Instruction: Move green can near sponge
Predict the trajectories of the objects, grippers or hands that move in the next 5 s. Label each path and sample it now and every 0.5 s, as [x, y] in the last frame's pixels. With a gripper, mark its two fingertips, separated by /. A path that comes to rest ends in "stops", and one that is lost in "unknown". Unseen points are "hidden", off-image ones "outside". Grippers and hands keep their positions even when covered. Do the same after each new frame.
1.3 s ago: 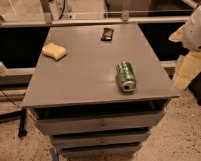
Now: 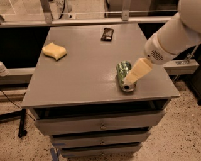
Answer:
green can: [126, 76] [126, 76] [126, 76] [125, 76] [122, 76] [113, 68] [104, 59] [96, 51] [87, 41] [78, 39] [74, 41]
robot gripper: [125, 82]/[146, 52] [119, 81]/[138, 55] [112, 81]/[130, 58] [107, 78]/[124, 61] [106, 74]/[120, 65] [98, 66]/[111, 57] [90, 58]/[101, 49] [82, 51]/[93, 41] [73, 42]/[84, 31] [65, 41]/[74, 30] [62, 43]/[70, 33]

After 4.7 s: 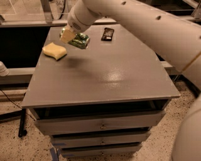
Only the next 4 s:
green can: [75, 39] [74, 42] [74, 46] [74, 49] [75, 53] [73, 55] [71, 57] [71, 58] [72, 56]
robot gripper: [62, 40]/[71, 30] [62, 45]/[70, 34] [63, 49]/[70, 38] [63, 53]/[71, 42] [64, 57]/[71, 46] [62, 61]/[72, 44] [60, 65]/[72, 42] [61, 65]/[75, 43] [65, 64]/[80, 43]

